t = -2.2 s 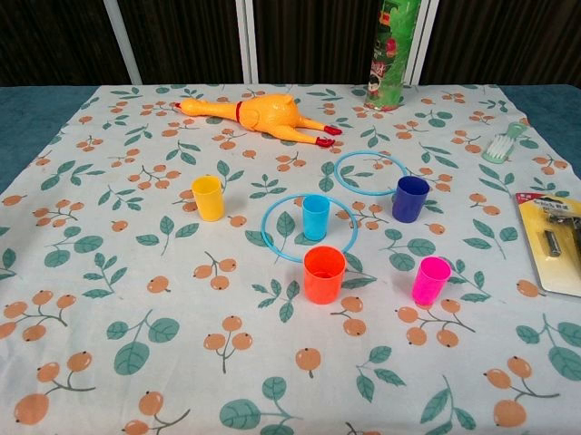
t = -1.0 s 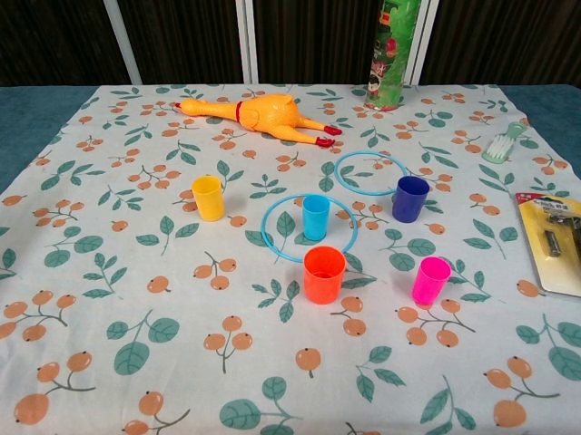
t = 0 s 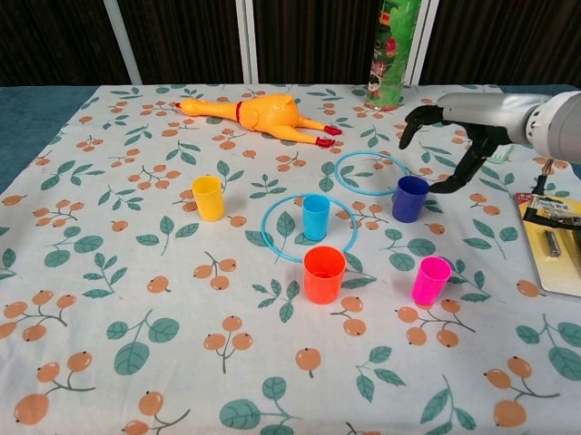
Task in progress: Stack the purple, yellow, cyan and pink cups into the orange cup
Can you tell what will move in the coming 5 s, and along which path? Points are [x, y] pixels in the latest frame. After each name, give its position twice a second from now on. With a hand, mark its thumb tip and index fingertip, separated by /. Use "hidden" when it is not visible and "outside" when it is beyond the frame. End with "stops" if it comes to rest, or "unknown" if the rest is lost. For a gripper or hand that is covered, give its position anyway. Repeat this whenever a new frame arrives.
purple cup: [409, 199] [410, 199] [412, 199] [403, 183] [389, 175] [365, 201] [338, 235] [335, 241] [326, 258] [320, 271] [323, 273]
right robot hand: [431, 188]/[402, 147] [423, 206]/[401, 175] [420, 203]/[405, 179] [411, 186]/[396, 162] [401, 179]/[381, 152] [380, 210]/[354, 176] [353, 247]/[326, 212] [348, 253]/[322, 219] [348, 264]/[304, 204] [360, 243]/[305, 161] [452, 179]/[412, 91]

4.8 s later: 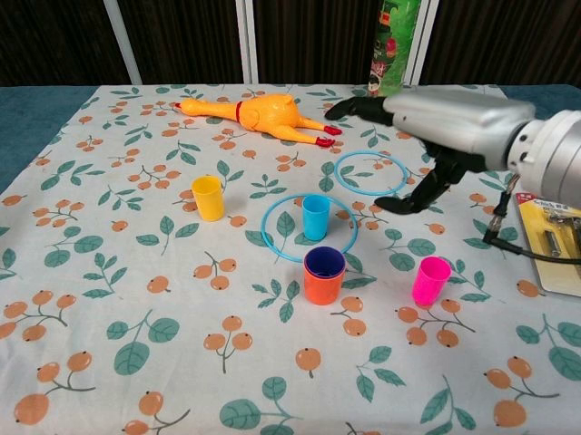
yellow cup: [208, 198] [208, 198] [208, 198] [208, 198] [208, 198] [208, 198] [209, 199] [229, 180] [316, 170] [340, 218] [335, 237]
left robot hand: outside outside [15, 151]/[52, 63] [150, 179]/[188, 123] [179, 199]/[206, 161] [192, 202]/[214, 173] [198, 203]/[216, 180] [218, 183]/[236, 160] [302, 169]/[326, 142] [328, 219]/[352, 192] [323, 238]/[348, 215]
right robot hand: [377, 202]/[327, 116] [566, 143]/[540, 54] outside outside outside outside outside outside outside outside outside

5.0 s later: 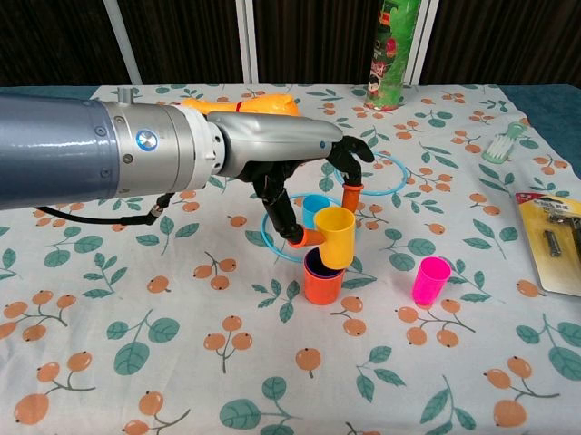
yellow cup: [335, 237] [323, 240] [320, 252] [324, 272] stops
left robot hand: [323, 238]/[348, 215] [311, 241]/[336, 217] [294, 230]/[329, 185] [263, 190]/[325, 93] [100, 122]/[127, 7] outside outside outside outside outside outside
right robot hand: outside outside outside outside [468, 155]/[430, 87] [395, 189]/[358, 136] [359, 208]/[327, 167] [335, 217]/[308, 185] [329, 223]/[306, 197] [320, 220]/[303, 201] [315, 218]/[299, 199]

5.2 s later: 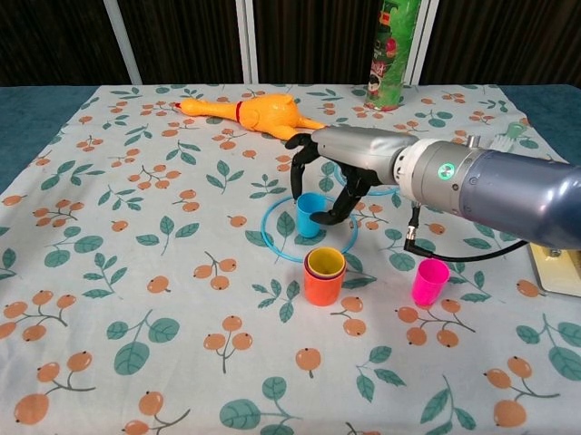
cyan cup: [310, 215] [323, 191] [334, 217] [320, 232] [326, 237] [332, 242] [330, 256] [324, 271] stops
right robot hand: [312, 217]/[297, 198] [328, 194]/[310, 173] [343, 221]/[316, 196] [328, 237]/[303, 211] [333, 241]/[309, 217] [340, 246]/[316, 222] [347, 252]/[309, 203] [369, 256]/[311, 177] [425, 266]/[365, 198] [409, 277]/[369, 233] [422, 279]/[387, 242]

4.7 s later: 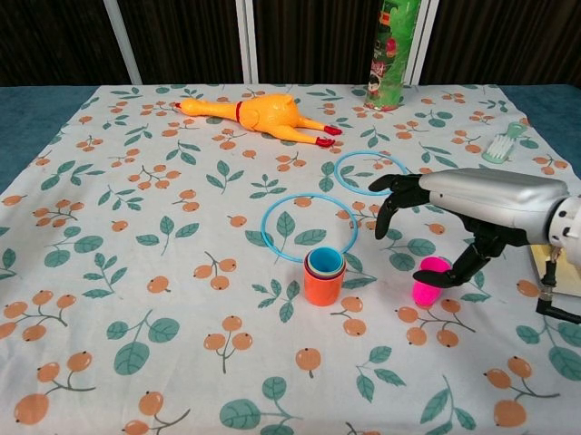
pink cup: [430, 281] [430, 281] [431, 282] [431, 281] [431, 281] [431, 281] [429, 276] [400, 248] [359, 232] [334, 244] [335, 248]
right robot hand: [415, 275]/[379, 237] [427, 282]/[391, 246] [438, 285]/[409, 255] [440, 283]/[412, 252] [444, 284]/[416, 254] [445, 288]/[419, 261] [440, 283]/[419, 258] [411, 254]/[389, 229] [370, 236]/[348, 210] [344, 247]/[322, 223] [343, 253]/[323, 229]

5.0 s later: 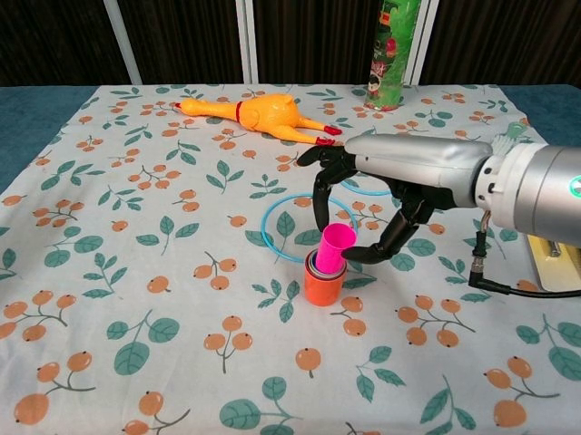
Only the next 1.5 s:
pink cup: [335, 248] [324, 271] stops
right robot hand: [343, 253]/[323, 229] [363, 276]/[301, 187] outside outside

